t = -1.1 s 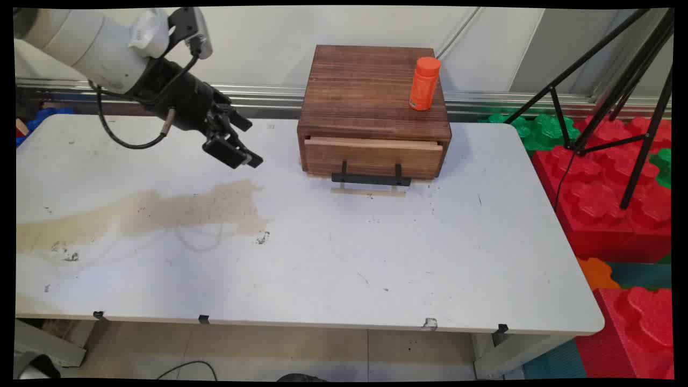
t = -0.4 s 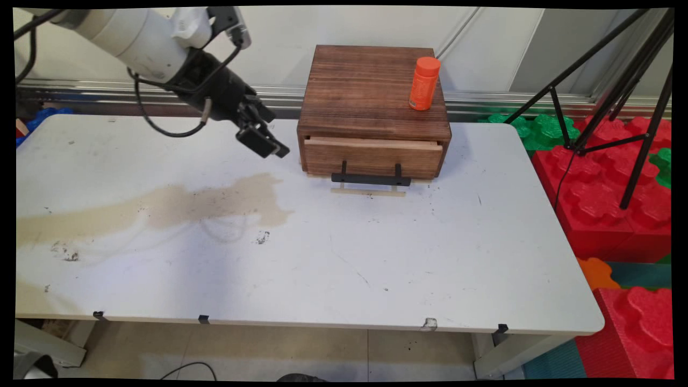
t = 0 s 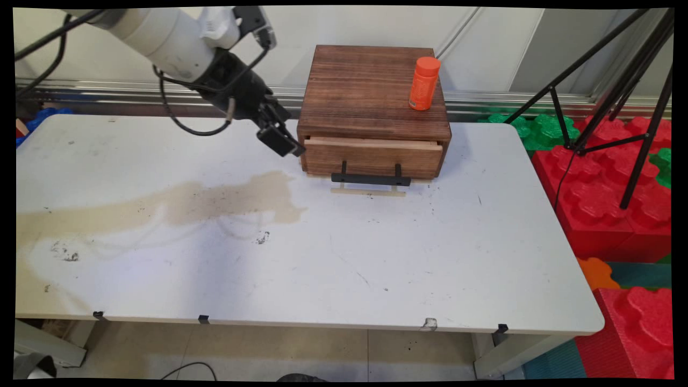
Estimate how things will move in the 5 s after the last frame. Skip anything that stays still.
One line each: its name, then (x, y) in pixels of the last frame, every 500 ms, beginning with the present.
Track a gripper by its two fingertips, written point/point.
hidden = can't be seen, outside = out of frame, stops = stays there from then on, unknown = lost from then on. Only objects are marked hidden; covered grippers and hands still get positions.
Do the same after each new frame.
wooden drawer with black handle: (373, 118) (373, 118) (373, 118) (373, 118) (373, 118) (373, 118) (373, 118) (373, 119) (373, 123) (373, 130) (373, 136)
black robot gripper: (300, 152)/(287, 116) (320, 163)/(308, 127) (337, 172)/(325, 137) (351, 176)/(340, 142) (362, 185)/(351, 150) (371, 194)/(360, 159) (375, 203)/(365, 168) (377, 209)/(367, 176) (378, 216)/(367, 182) (377, 226)/(367, 192) (376, 237)/(366, 201)

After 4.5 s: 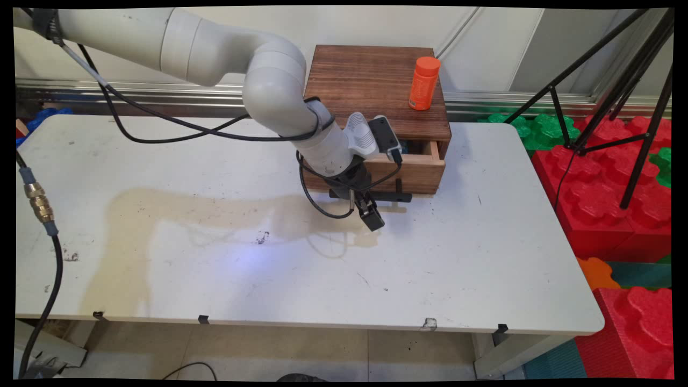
wooden drawer with black handle: (373, 130) (373, 137) (374, 143) (374, 150) (374, 157) (374, 165) (374, 173) (375, 180) (375, 186) (375, 193) (375, 197)
small blue box: (385, 145) (385, 152) (385, 158) (385, 165) (385, 172) (385, 181) (386, 189) (386, 197) (386, 203) (386, 209) (386, 213)
small yellow and black toy: hidden hidden hidden hidden (375, 143) (375, 150) (376, 157) (376, 163) (376, 168) (376, 173) (376, 176)
black robot gripper: (377, 227)/(367, 192) (376, 238)/(366, 202) (375, 248)/(365, 211) (374, 259)/(364, 220) (374, 272)/(364, 230) (375, 285)/(364, 242) (374, 298)/(363, 253) (372, 309)/(362, 263) (370, 320)/(361, 272) (369, 330)/(360, 281) (368, 336)/(359, 286)

